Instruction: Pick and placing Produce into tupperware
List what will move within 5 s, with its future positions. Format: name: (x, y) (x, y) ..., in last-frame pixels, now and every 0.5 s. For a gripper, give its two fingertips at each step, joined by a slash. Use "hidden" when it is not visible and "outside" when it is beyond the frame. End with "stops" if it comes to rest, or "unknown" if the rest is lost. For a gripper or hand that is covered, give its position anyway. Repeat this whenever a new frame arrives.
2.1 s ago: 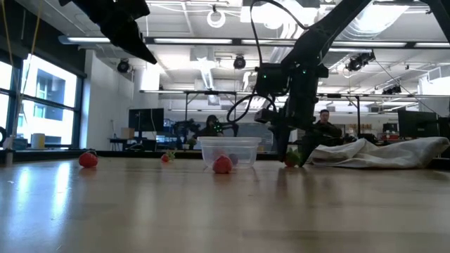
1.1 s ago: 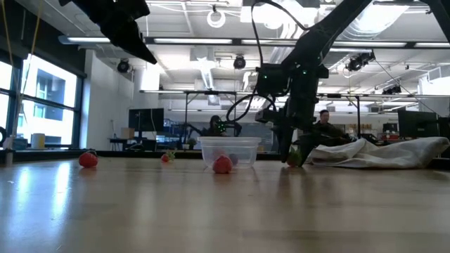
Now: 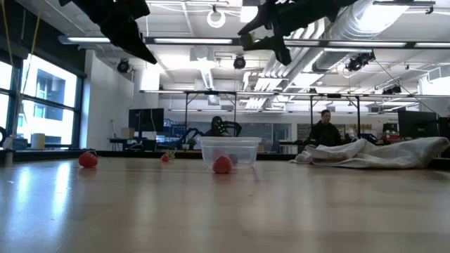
strawberry with green leaves: (247, 41) (236, 91) (231, 118) (225, 145) (223, 156) stops
robot's right gripper: (237, 36)/(242, 49) (228, 94)/(235, 101) (230, 150)/(237, 152) (228, 159)/(236, 160) (229, 159)/(237, 160) (229, 159)/(238, 160) (231, 137)/(240, 139) (239, 83)/(248, 90) (270, 47)/(282, 57) (270, 67)/(287, 76) (210, 106)/(231, 116)

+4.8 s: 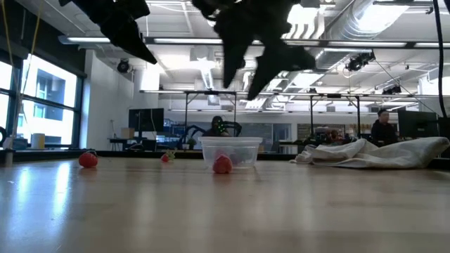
strawberry with green leaves: (221, 156) (221, 156) (221, 156) (221, 156) (221, 156) hidden hidden (231, 157) stops
red strawberry: (222, 164) (222, 164) (222, 164) (221, 164) (218, 164) (216, 164) (216, 164) (228, 165) (233, 165) stops
robot's right gripper: (227, 88)/(248, 99) (211, 135)/(233, 144) (214, 150)/(235, 157) (214, 154)/(234, 160) (206, 174)/(226, 180) (208, 177)/(230, 182) (210, 179)/(232, 183) (218, 161)/(238, 164) (224, 164)/(244, 166) (224, 168)/(244, 169) (224, 168)/(243, 169)

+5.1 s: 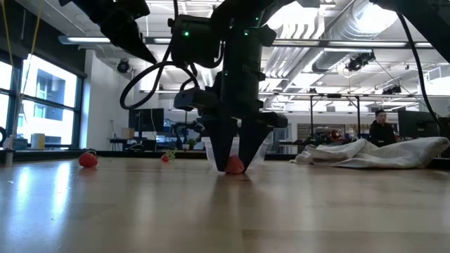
red strawberry: (234, 165) (234, 165) (236, 165) (235, 117) (241, 92) (240, 121) (241, 151) (240, 156) stops
robot's right gripper: (224, 170)/(243, 172) (225, 176)/(244, 177) (228, 174)/(243, 175) (226, 119)/(240, 124) (234, 96)/(245, 100) (233, 125)/(243, 127) (234, 156)/(243, 156) (233, 161)/(242, 161) stops

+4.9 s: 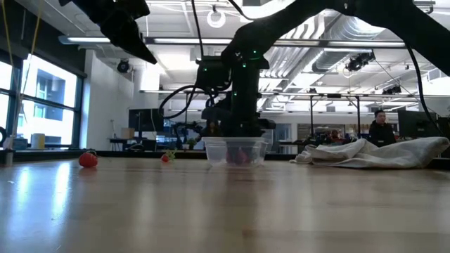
robot's right gripper: (233, 161)/(242, 161) (232, 161)/(246, 161) (222, 146)/(234, 147) (220, 146)/(231, 147) (231, 151)/(240, 151) (237, 151)/(246, 151) (237, 122)/(246, 124) (279, 61)/(283, 62) (315, 42)/(319, 46) (326, 64)/(325, 69) (317, 80)/(317, 83)

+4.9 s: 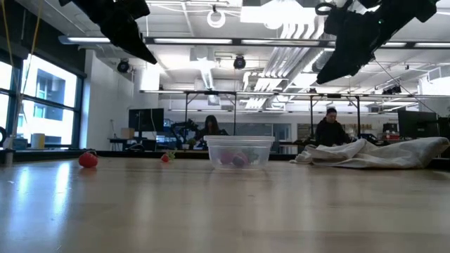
robot's left gripper: (156, 63)/(155, 62) (156, 63)/(155, 62) (157, 63)/(155, 62) (168, 50)/(167, 49) (168, 48)/(168, 47) (156, 5)/(158, 3) (149, 82)/(147, 80) (167, 127)/(161, 126) (173, 127)/(164, 128) (170, 140)/(161, 141) (172, 145)/(164, 145)

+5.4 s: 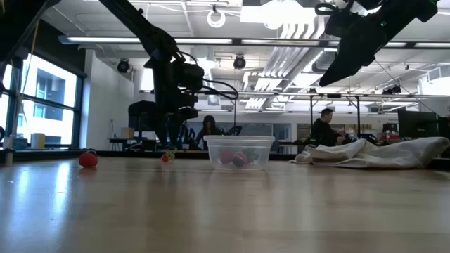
robot's left gripper: (173, 145)/(165, 145) (166, 151)/(159, 151) (165, 156)/(156, 155) (158, 154)/(154, 150) (165, 153)/(164, 149) (175, 138)/(172, 137) (174, 138)/(172, 137) (170, 135)/(169, 135) (173, 141)/(172, 140) (168, 151)/(167, 151) (166, 162)/(165, 162)

